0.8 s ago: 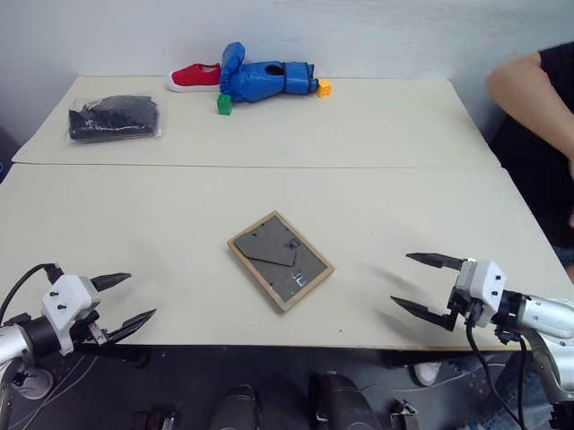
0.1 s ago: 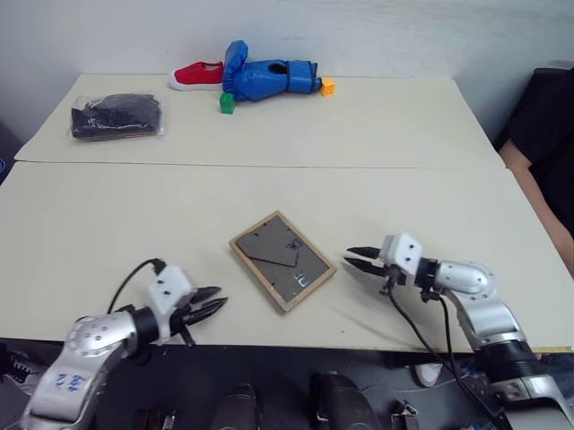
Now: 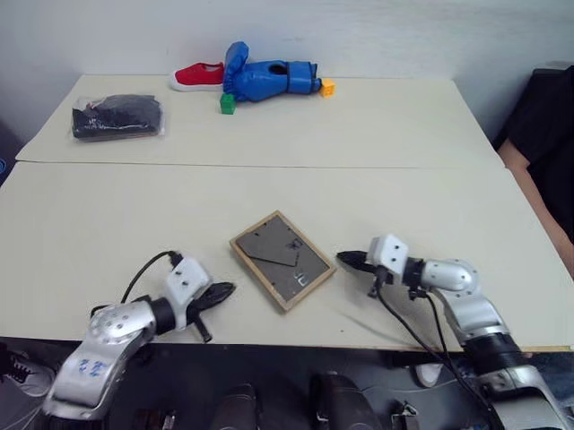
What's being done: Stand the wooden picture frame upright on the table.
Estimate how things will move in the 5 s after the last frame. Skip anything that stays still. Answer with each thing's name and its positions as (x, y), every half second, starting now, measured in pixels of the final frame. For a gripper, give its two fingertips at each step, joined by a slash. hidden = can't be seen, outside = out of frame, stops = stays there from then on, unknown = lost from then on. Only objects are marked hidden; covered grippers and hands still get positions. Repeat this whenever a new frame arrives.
wooden picture frame: (282, 261) (279, 257) (277, 260) (276, 262) (280, 260) (281, 258) (270, 248) (281, 230) (276, 241) (273, 241) (276, 245)
left gripper: (235, 285)/(237, 287) (256, 268)/(257, 271) (223, 277)/(225, 280) (228, 278)/(230, 278) (257, 273)/(261, 270) (270, 273)/(274, 269) (264, 270)/(267, 267) (265, 258)/(272, 261) (265, 269)/(270, 270) (260, 266)/(263, 264) (261, 263)/(265, 261)
right gripper: (336, 254)/(336, 256) (313, 279)/(313, 281) (325, 277)/(325, 279) (323, 280)/(323, 282) (316, 283)/(316, 284) (321, 282)/(321, 286) (344, 263)/(341, 279) (286, 192)/(280, 237) (276, 213)/(284, 270) (319, 188)/(312, 246) (324, 194)/(314, 242)

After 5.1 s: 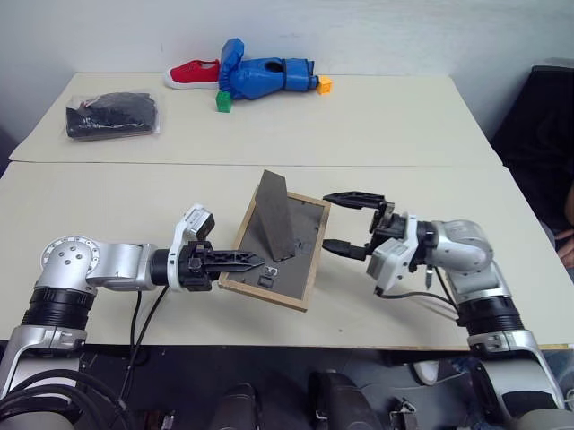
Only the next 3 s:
wooden picture frame: (277, 246) (290, 236) (303, 225) (339, 188) (358, 185) (358, 196) (359, 194)
left gripper: (262, 262)/(265, 261) (233, 239)/(238, 236) (205, 215)/(210, 212) (201, 223)/(211, 241) (208, 233)/(222, 264) (209, 229)/(223, 261) (205, 233)/(218, 265)
right gripper: (322, 197)/(313, 243) (314, 194)/(309, 225) (306, 190)/(306, 207) (328, 190)/(327, 195) (341, 209)/(337, 211) (347, 225)/(334, 238) (357, 230)/(339, 256)

